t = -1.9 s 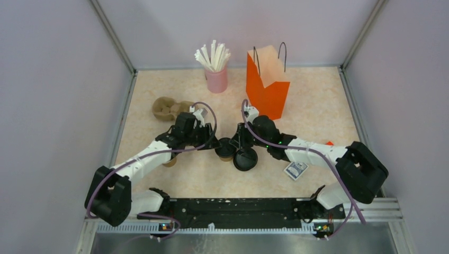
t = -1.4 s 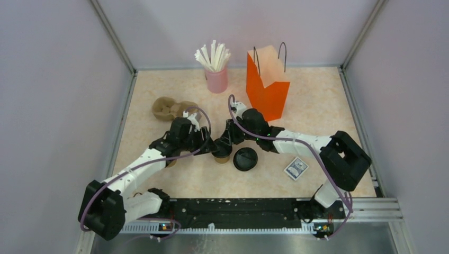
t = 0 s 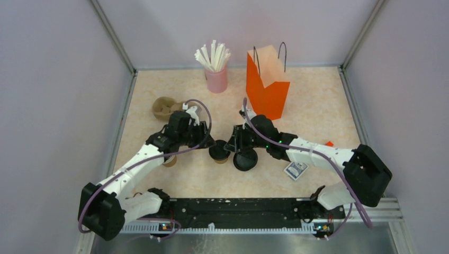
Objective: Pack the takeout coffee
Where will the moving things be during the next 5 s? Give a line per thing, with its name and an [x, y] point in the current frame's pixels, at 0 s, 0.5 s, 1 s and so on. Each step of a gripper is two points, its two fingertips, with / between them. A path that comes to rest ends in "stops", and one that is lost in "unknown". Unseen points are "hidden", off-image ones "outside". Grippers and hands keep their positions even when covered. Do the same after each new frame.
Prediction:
robot's left gripper: [208, 143]/[216, 143] [209, 146]/[215, 146] [211, 147]/[215, 147] [210, 147]/[216, 147] [206, 136]/[215, 135] [189, 125]/[199, 125] [189, 129]/[201, 129] [186, 129]/[205, 131] [186, 101]/[206, 101] [158, 102]/[177, 98] [166, 105]/[182, 105]
robot's right gripper: [225, 147]/[230, 146] [224, 147]/[228, 146] [222, 146]/[226, 145] [220, 144]/[224, 143] [215, 139]/[218, 138] [212, 149]/[214, 148] [214, 138]/[219, 136] [235, 118]/[254, 111] [251, 127]/[269, 121] [244, 138]/[258, 132] [239, 143]/[252, 136]

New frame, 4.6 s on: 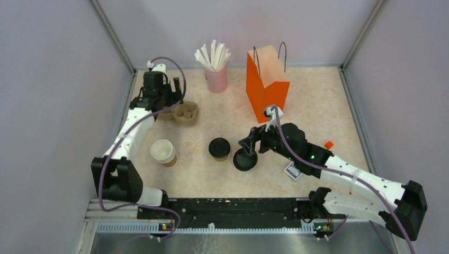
brown pulp cup carrier: [175, 110] [175, 110] [175, 110] [175, 110] [175, 110] [176, 109] [177, 106] [181, 102] [198, 100] [228, 116] [236, 122]
robot's left gripper: [161, 99]/[180, 97] [165, 103]/[180, 105] [167, 105]/[180, 107] [167, 105]/[180, 107] [169, 106]/[179, 108] [172, 103]/[180, 104] [173, 102]/[181, 103] [175, 96]/[182, 96] [197, 96]/[204, 98] [228, 112]/[234, 115] [228, 112]/[243, 119]
robot's right gripper: [240, 141]/[253, 135] [239, 143]/[251, 136] [238, 143]/[250, 136] [238, 143]/[250, 135] [239, 142]/[252, 134] [240, 143]/[252, 135] [239, 143]/[251, 136] [238, 142]/[251, 135] [247, 139]/[260, 132] [250, 141]/[263, 135] [250, 142]/[264, 136]

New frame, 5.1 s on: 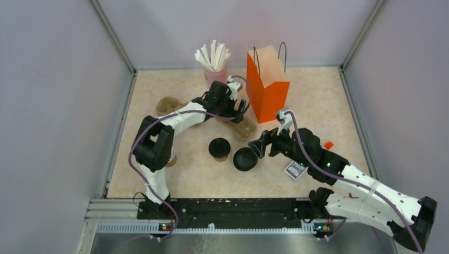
brown pulp cup carrier: [236, 123] [235, 121] [235, 122] [235, 122] [236, 122] [236, 122] [235, 123] [234, 121] [240, 91] [253, 62] [264, 44]
robot's left gripper: [228, 111]/[243, 118] [183, 78]/[203, 78] [174, 112]/[193, 116] [173, 117]/[193, 122] [173, 116]/[193, 122] stops
robot's right gripper: [249, 142]/[263, 136] [237, 134]/[247, 128] [230, 122]/[238, 117] [230, 124]/[238, 119] [232, 122]/[238, 118] [232, 124]/[238, 120] [233, 123]/[237, 120] [232, 122]/[236, 120] [233, 97]/[238, 94] [254, 59]/[261, 56] [267, 38]/[274, 36]

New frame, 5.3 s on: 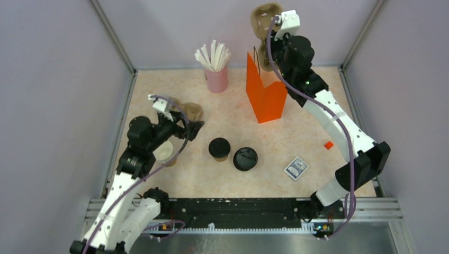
brown pulp cup carrier: [269, 37] [269, 48] [269, 53] [269, 53] [270, 48] [271, 51] [272, 53] [276, 51] [279, 49] [282, 48] [283, 48]
robot's left gripper: [187, 113]/[204, 121] [221, 75]/[231, 79] [238, 69]/[246, 71] [246, 52]/[255, 49] [242, 75]/[252, 70] [247, 69]/[256, 64] [257, 62]/[261, 60] [261, 64]/[261, 64] [257, 67]/[260, 66] [246, 61]/[254, 56] [252, 69]/[261, 63]
robot's right gripper: [268, 38]/[275, 37] [268, 49]/[275, 47] [269, 54]/[275, 53] [267, 47]/[273, 46] [267, 48]/[273, 47] [268, 51]/[274, 51] [269, 53]/[275, 52] [273, 51]/[279, 51] [277, 49]/[284, 49] stops

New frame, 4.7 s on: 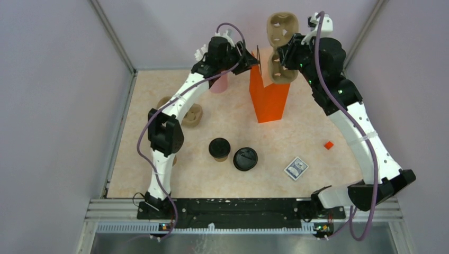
brown pulp cup carrier: [283, 48] [283, 48] [283, 49] [282, 56] [283, 70] [287, 74] [290, 74] [288, 79] [286, 84] [284, 89] [284, 89]
orange paper bag: [269, 84] [269, 84] [272, 86] [277, 103] [278, 108] stops
robot's left gripper: [251, 66]/[258, 61] [254, 68]/[260, 64] [262, 66]/[262, 66] [270, 79]/[270, 79] [268, 83]/[268, 83] [269, 84]/[269, 84] stops
robot's right gripper: [280, 48]/[287, 48] [280, 48]/[286, 48] [281, 49]/[287, 50] [280, 55]/[286, 56] [281, 69]/[287, 71] [286, 73]/[291, 75] [287, 72]/[293, 74] [287, 84]/[293, 86] [283, 90]/[289, 92] [282, 86]/[287, 88] [282, 83]/[287, 85]

